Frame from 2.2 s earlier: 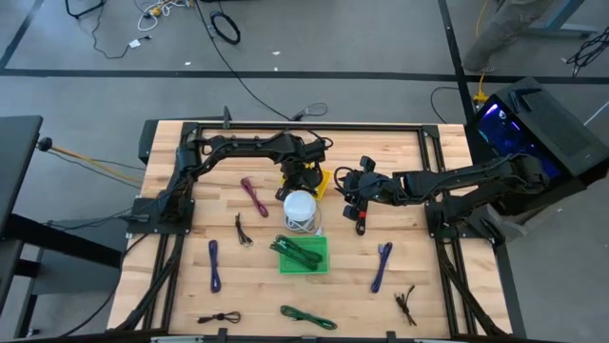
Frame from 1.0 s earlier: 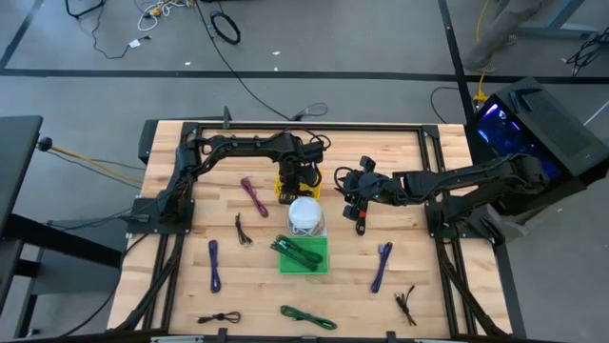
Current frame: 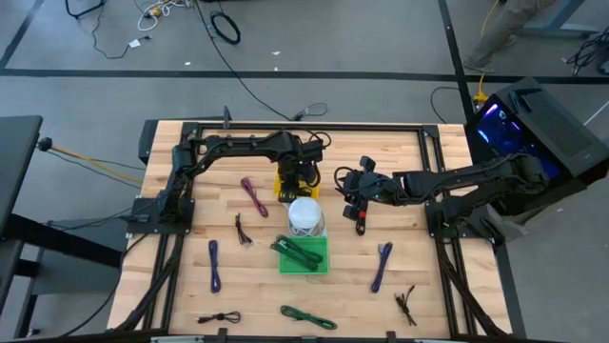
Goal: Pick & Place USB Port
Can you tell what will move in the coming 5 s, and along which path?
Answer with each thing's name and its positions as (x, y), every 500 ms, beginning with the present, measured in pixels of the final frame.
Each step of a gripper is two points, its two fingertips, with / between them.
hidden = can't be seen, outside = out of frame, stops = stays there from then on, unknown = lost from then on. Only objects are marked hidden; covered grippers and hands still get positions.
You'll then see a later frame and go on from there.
maroon cable: (254, 197) (254, 197) (254, 197) (254, 197) (254, 197) (254, 197) (254, 197) (256, 198) (254, 195) (254, 201) (260, 218)
robot's left gripper: (295, 188)/(294, 192) (287, 182)/(286, 191) (274, 180)/(274, 188) (253, 188)/(254, 196) (250, 195)/(248, 202) (260, 192)/(257, 199) (258, 196)/(255, 203) (262, 197)/(259, 203) (259, 200)/(258, 201) (256, 197)/(256, 198) (267, 227)/(267, 228)

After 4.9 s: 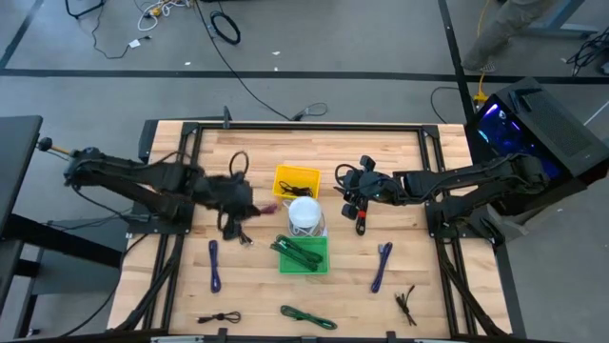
maroon cable: (254, 211) (286, 248) hidden hidden hidden hidden (301, 252) stops
robot's left gripper: (261, 214)/(261, 215) (287, 253)/(287, 255) (301, 249)/(301, 250) (299, 253)/(299, 254) (305, 251)/(303, 256) (301, 233)/(297, 243) (278, 226)/(278, 236) (230, 213)/(238, 217) (234, 225)/(241, 225) (241, 228)/(248, 228) (240, 229)/(247, 229)

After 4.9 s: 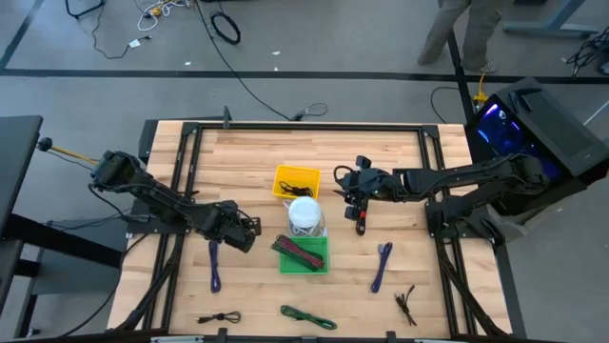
black USB cable: hidden hidden hidden hidden hidden (286, 160) (297, 177) (301, 177) stops
robot's left gripper: (241, 230)/(247, 229) (237, 229)/(244, 228) (239, 228)/(244, 228) (238, 216)/(238, 217) (259, 168)/(259, 169) (292, 160)/(293, 160) (297, 179)/(297, 180) (297, 173)/(297, 178) (290, 162)/(291, 169) (231, 196)/(236, 201) (212, 244)/(220, 246)

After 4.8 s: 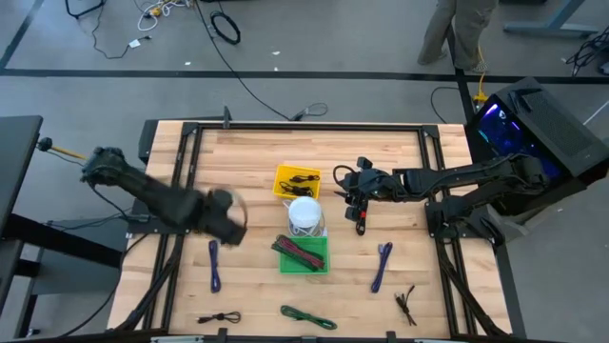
dark blue cable: (214, 266) hidden hidden hidden (214, 266) (214, 266) (214, 265) (216, 264) (230, 257) (259, 243) (283, 232)
robot's left gripper: (222, 225)/(229, 228) (216, 263)/(223, 264) (215, 272)/(222, 272) (215, 274)/(222, 275) (215, 273)/(223, 274) (230, 275)/(237, 278) (206, 272)/(214, 273) (215, 270)/(222, 271) (219, 269)/(220, 269) (241, 246)/(241, 247) (266, 234)/(266, 234)

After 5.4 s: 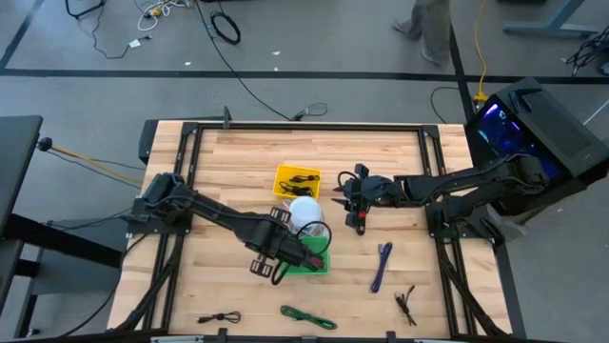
robot's left gripper: (277, 242)/(277, 242) (287, 235)/(287, 235) (294, 243)/(294, 243) (293, 247)/(292, 248) (289, 253)/(288, 253) (288, 247)/(287, 252) (285, 247)/(285, 252) (228, 302)/(231, 307) (216, 318)/(222, 327) (215, 310)/(221, 323) (221, 313)/(223, 317)

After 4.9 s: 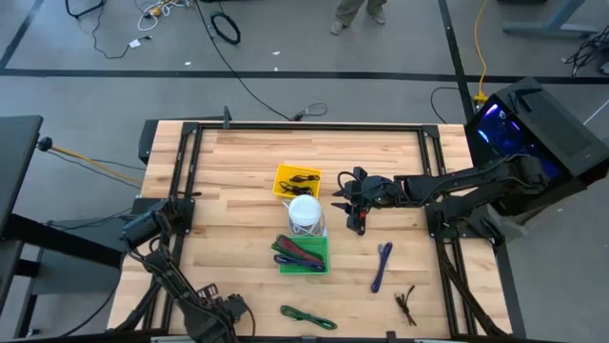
black USB cable: hidden hidden hidden hidden (285, 168) (292, 179) stops
robot's left gripper: (219, 310)/(222, 320) (221, 285)/(222, 287) (242, 209)/(243, 211) (266, 160)/(266, 162) (293, 166)/(293, 168) (296, 181)/(296, 183) (299, 169)/(299, 179) (272, 157)/(275, 166) (275, 160)/(277, 168) (258, 177)/(260, 185) (258, 189)/(259, 199)
robot's right gripper: (332, 205)/(333, 196) (332, 205)/(333, 196) (331, 206)/(332, 198) (330, 207)/(331, 199) (330, 215)/(330, 206) (329, 213)/(329, 204) (329, 213)/(330, 204) (336, 196)/(339, 188) (371, 193)/(377, 187) (361, 209)/(366, 205) (359, 218)/(367, 214)

